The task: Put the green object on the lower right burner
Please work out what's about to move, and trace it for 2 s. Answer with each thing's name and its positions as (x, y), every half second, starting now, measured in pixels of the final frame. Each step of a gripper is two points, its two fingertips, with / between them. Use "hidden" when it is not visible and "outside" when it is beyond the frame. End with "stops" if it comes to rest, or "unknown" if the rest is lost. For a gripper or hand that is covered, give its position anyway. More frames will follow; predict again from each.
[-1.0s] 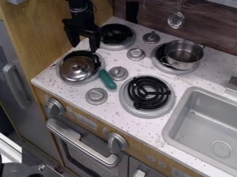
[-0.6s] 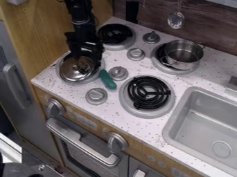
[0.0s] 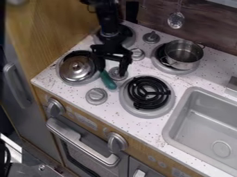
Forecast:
green toy cucumber: (107, 79) (110, 83) (112, 85) (117, 86) (137, 89)
black robot gripper: (101, 71)/(122, 76) (100, 81)/(119, 86) (107, 82)/(119, 86) (112, 82)/(124, 86) (133, 85)/(146, 90)

